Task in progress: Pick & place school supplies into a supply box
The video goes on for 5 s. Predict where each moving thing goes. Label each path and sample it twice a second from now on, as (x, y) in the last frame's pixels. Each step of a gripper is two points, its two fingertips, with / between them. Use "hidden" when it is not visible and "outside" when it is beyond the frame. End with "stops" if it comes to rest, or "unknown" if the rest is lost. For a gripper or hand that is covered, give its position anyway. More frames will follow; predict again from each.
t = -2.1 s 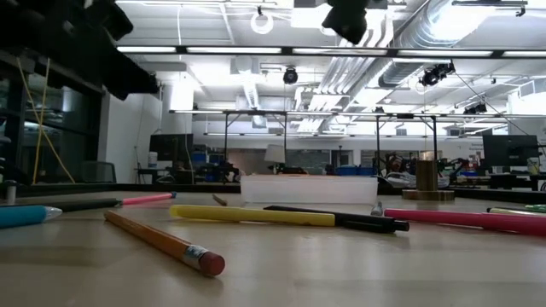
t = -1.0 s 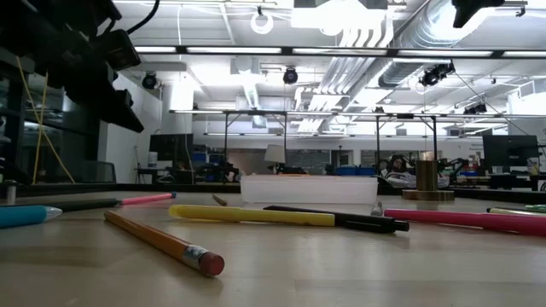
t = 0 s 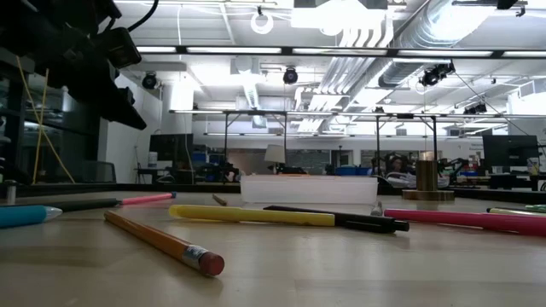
green pen: (541, 208) (541, 208) (541, 208) (541, 208) (541, 208) (541, 208) (541, 208) (541, 208) (536, 208) (522, 180) (509, 151)
robot's left gripper: (145, 127)/(135, 117) (148, 129)/(141, 120) (148, 130)/(142, 124) (143, 135)/(137, 128) stops
robot's right gripper: outside/(505, 4) outside/(526, 12) (518, 5)/(522, 17) (536, 66)/(543, 72) outside outside outside outside outside outside (517, 169)/(518, 169)

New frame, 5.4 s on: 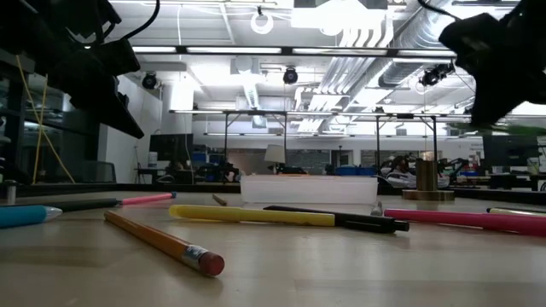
green pen: (498, 129) (458, 90) (429, 62) (426, 59) (435, 69) (422, 78) (395, 79) (363, 72) (346, 69) (338, 67) (331, 68)
robot's left gripper: (143, 136)/(138, 131) (143, 136)/(138, 131) (143, 136)/(137, 130) (141, 137)/(137, 129) (141, 137)/(137, 129) (143, 135)/(139, 127) (160, 117)/(157, 106) stops
robot's right gripper: (473, 127)/(475, 128) (435, 87)/(436, 88) (410, 55)/(410, 55) (407, 52)/(407, 52) (416, 64)/(416, 64) (411, 81)/(411, 81) (381, 73)/(381, 73) (350, 64)/(350, 64) (340, 62)/(340, 62) (335, 61)/(335, 61) (326, 61)/(326, 61)

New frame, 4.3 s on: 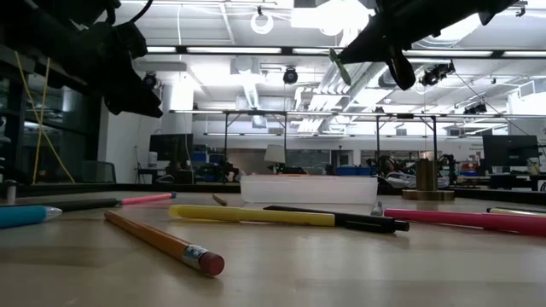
green pen: (340, 67) (334, 68) (308, 84) (293, 149) (294, 195) stops
robot's left gripper: (162, 115)/(160, 104) (162, 115)/(160, 104) (162, 115)/(159, 104) (161, 115)/(159, 104) (161, 115)/(159, 104) (161, 116)/(159, 106) (148, 130)/(145, 121) (142, 148)/(140, 143) (130, 179)/(127, 178) (133, 181)/(132, 179) (134, 180)/(134, 179)
robot's right gripper: (336, 60)/(336, 60) (333, 60)/(333, 60) (302, 75)/(302, 75) (272, 85)/(272, 85) (274, 94)/(274, 94) (277, 121)/(277, 121) (276, 143)/(276, 143) (278, 148)/(278, 148) (290, 154)/(290, 154) (313, 159)/(313, 159) (356, 169)/(356, 169)

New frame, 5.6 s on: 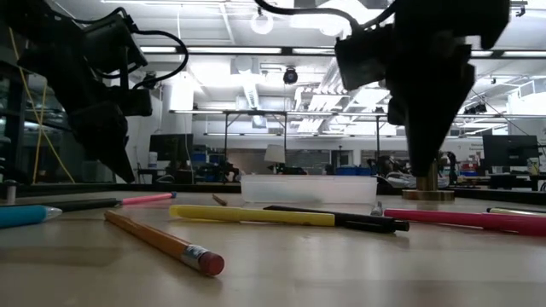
dark pink capped pen: (472, 220) (472, 220) (472, 220) (472, 220) (472, 220) (472, 220) (469, 212) (454, 174) (440, 136) hidden hidden
robot's right gripper: (417, 173)/(417, 173) (466, 171)/(462, 176) (467, 169)/(468, 176) (470, 175)/(472, 181) (474, 233)/(476, 232) (465, 235)/(467, 233) (466, 234)/(466, 234) (468, 225)/(468, 225) (429, 149)/(429, 149) (381, 58)/(381, 58) (374, 4)/(374, 4)

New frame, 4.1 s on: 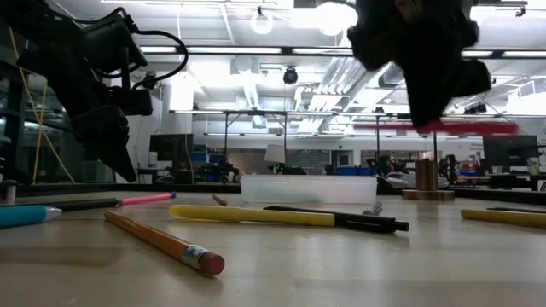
dark pink capped pen: (437, 128) hidden hidden hidden hidden hidden (270, 5) (254, 4) (242, 2) (240, 2) (237, 5)
robot's left gripper: (135, 179)/(135, 179) (135, 179)/(135, 179) (136, 179)/(136, 178) (145, 175)/(145, 170) (167, 158)/(167, 150) (206, 92)/(201, 68) (216, 19)/outside outside (235, 1)/outside stops
robot's right gripper: (417, 129)/(417, 129) (377, 43)/(377, 43) outside outside outside outside outside outside outside outside outside

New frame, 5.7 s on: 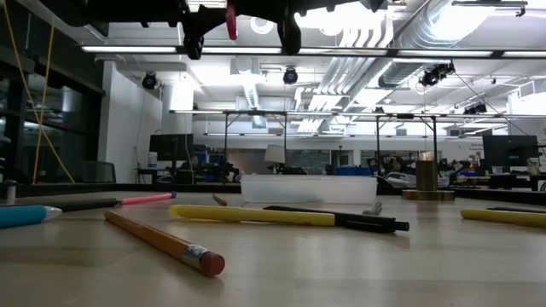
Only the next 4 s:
dark pink capped pen: (231, 9) (231, 10) (231, 12) (231, 16) (231, 23) (230, 29) (239, 35) (263, 55) (270, 75)
robot's left gripper: (241, 11)/outside outside outside (238, 3)/(238, 0) (238, 6)/(237, 3) (238, 12)/(238, 9) (250, 24)/(250, 22) (274, 48)/(275, 47) (282, 67)/(283, 66)
robot's right gripper: (228, 1)/(228, 1) (229, 3)/(229, 3) (229, 2)/(229, 3) outside/(236, 6) (276, 19)/(278, 27) (335, 47)/(336, 53) (372, 68)/(372, 72) (406, 77)/(406, 79) (438, 52)/(439, 55)

